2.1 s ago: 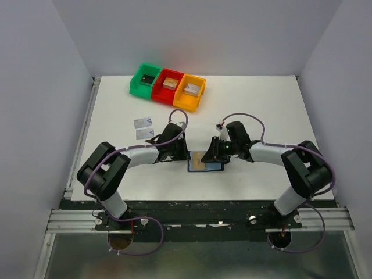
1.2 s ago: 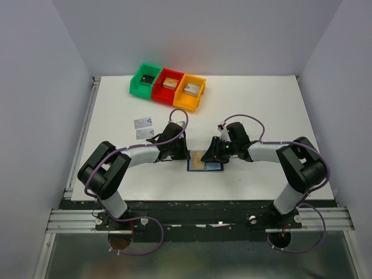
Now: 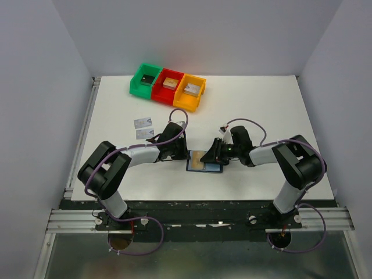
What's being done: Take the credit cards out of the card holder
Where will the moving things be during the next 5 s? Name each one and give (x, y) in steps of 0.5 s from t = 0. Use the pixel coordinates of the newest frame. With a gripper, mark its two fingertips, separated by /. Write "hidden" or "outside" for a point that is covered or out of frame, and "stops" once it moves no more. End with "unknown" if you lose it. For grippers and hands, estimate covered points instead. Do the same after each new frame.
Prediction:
gold credit card: (198, 160) (198, 160) (198, 159) (200, 158) (201, 159) (202, 159) (204, 159) (206, 159) (209, 159) (214, 158) (218, 149)
robot's left gripper: (190, 157)/(190, 157) (191, 157)/(191, 157) (192, 156)/(192, 156) (193, 157)/(193, 157) (193, 157)/(193, 157) (194, 158)/(194, 158) (194, 158)/(194, 158) (193, 158)/(193, 158) (193, 158)/(193, 158) (193, 158)/(193, 158) (183, 153)/(198, 152)
robot's right gripper: (201, 160)/(203, 161) (199, 158)/(201, 160) (199, 159)/(201, 161) (198, 157)/(199, 158) (197, 157)/(199, 159) (199, 159)/(201, 161) (201, 158)/(203, 159) (204, 159)/(206, 160) (207, 159)/(208, 159) (214, 158)/(214, 158) (220, 150)/(220, 150)

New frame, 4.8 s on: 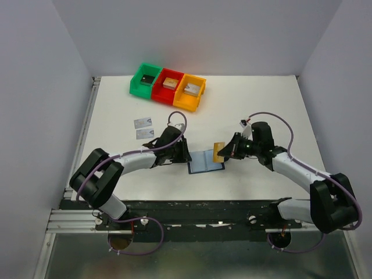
gold credit card: (219, 152) (217, 145) (210, 150) (206, 162) (204, 167) (190, 147) (174, 127) (174, 121) (177, 121) stops
robot's left gripper: (188, 159)/(191, 159) (189, 148)/(200, 149) (189, 139)/(194, 145) (195, 146)/(197, 153) (200, 158)/(200, 160) (196, 156)/(196, 156) (170, 123)/(170, 123) (170, 117)/(170, 117) (171, 117)/(172, 117) (165, 120)/(170, 116) (160, 120)/(175, 114)
robot's right gripper: (219, 154)/(219, 154) (217, 145)/(217, 145) (210, 152)/(210, 152) (205, 165)/(205, 165) (203, 168)/(203, 168) (204, 165)/(207, 160) (218, 149)/(227, 145) (214, 153)/(222, 150) (213, 155)/(221, 152) (214, 155)/(222, 151) (222, 150)/(236, 150)

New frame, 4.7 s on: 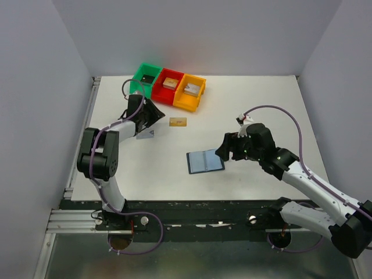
robot's left gripper: (157, 120)/(164, 115) (161, 132)/(177, 126) (170, 153)/(183, 149) (183, 152)/(192, 151) (187, 154)/(197, 153) (188, 159)/(198, 159) (189, 160)/(199, 160) (193, 160)/(204, 160) (196, 161)/(206, 163) (204, 158)/(214, 162) (205, 159)/(215, 164)
robot's right gripper: (217, 151)/(230, 148) (222, 153)/(236, 154) (225, 159)/(234, 160) (228, 160)/(228, 160) (226, 166)/(226, 166) stops

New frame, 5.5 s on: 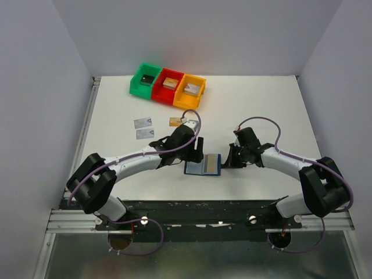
gold credit card: (212, 164) (211, 164) (209, 164) (207, 164) (206, 164) (204, 163) hidden hidden (196, 159) stops
robot's left gripper: (189, 154)/(203, 157) (200, 156)/(212, 160) (203, 159)/(214, 164) (201, 159)/(212, 165) (200, 160)/(211, 166) (199, 160)/(211, 165) (197, 158)/(208, 162) (192, 157)/(203, 161) (178, 154)/(191, 156) (182, 150)/(190, 150) (196, 154)/(196, 154)
robot's right gripper: (225, 166)/(225, 166) (225, 166)/(225, 166) (223, 167)/(223, 167) (221, 165)/(221, 165) (221, 165)/(221, 165) (220, 164)/(220, 164) (220, 162)/(220, 162) (221, 163)/(221, 163) (224, 164)/(227, 164) (221, 149)/(227, 149) (206, 155)/(208, 156)

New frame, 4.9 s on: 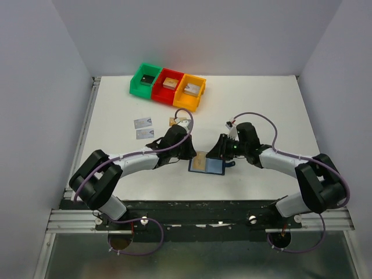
robot's left gripper: (196, 153)/(196, 153) (195, 156)/(195, 156) (193, 159)/(193, 159) stops
robot's right gripper: (207, 155)/(209, 156) (205, 159)/(207, 160) (204, 159)/(206, 161) (203, 159)/(205, 160) (201, 158)/(203, 160) (200, 157)/(202, 159) (200, 158)/(201, 159) stops

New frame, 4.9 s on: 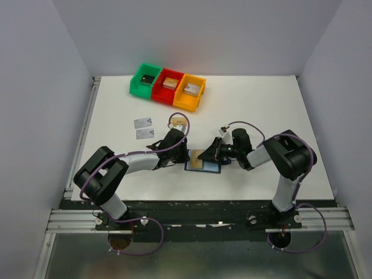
gold credit card: (197, 159) (198, 158) (198, 162) (200, 162) (202, 162) (205, 161) (207, 161) (214, 157) (216, 153) (205, 168) (205, 174)
robot's left gripper: (190, 158)/(190, 158) (192, 159)/(192, 159) (192, 160)/(192, 160) (193, 160)/(193, 160) (192, 160)/(192, 160) (192, 160)/(192, 160) (191, 160)/(191, 160) (191, 161)/(191, 161) (188, 147)/(201, 150) (189, 149)/(195, 159) (195, 161)/(196, 169)
robot's right gripper: (198, 157)/(199, 158) (197, 155)/(198, 157) (195, 161)/(197, 162) (198, 162)/(199, 163) (200, 161)/(202, 162) (203, 162)/(203, 162) (205, 162)/(205, 162) (215, 160)/(215, 160) (215, 155)/(215, 155) (205, 170)/(205, 170) (205, 176)/(205, 176)

